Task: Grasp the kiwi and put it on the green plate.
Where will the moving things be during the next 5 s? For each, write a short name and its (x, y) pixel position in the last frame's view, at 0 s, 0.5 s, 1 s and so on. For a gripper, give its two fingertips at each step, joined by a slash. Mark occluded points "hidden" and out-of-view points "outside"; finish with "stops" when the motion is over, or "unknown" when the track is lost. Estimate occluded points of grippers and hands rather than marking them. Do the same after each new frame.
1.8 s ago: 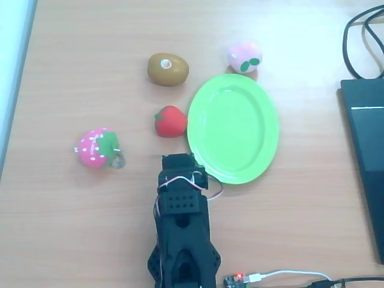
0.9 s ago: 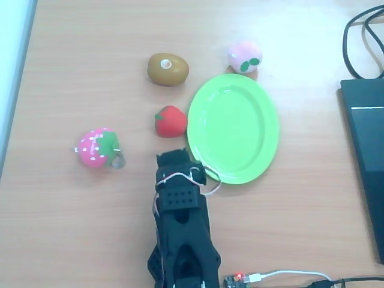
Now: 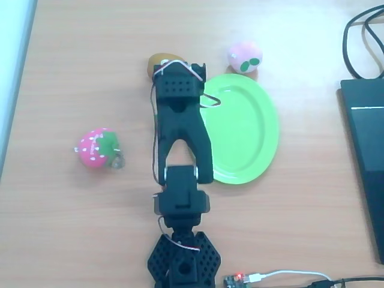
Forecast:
gripper: (179, 109)/(179, 109) (172, 85)/(175, 74) (168, 79)/(175, 56) (167, 73)/(176, 41) (168, 80)/(176, 46) (171, 88)/(180, 53) (174, 93)/(182, 59) (170, 87)/(175, 59) (167, 86)/(170, 64) (174, 81)/(178, 59) (197, 80)/(203, 56)

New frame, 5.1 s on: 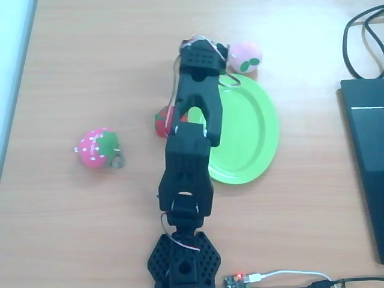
brown kiwi: hidden (225, 102) (227, 125) (229, 126) (232, 120) (233, 116) (234, 113) stops
gripper: (206, 87)/(213, 63) (230, 115)/(239, 92) (226, 145)/(236, 124) (228, 145)/(242, 119) (221, 124)/(232, 88) (179, 118)/(179, 118) (179, 150)/(179, 149) (181, 176)/(181, 176) (181, 179)/(181, 179) stops

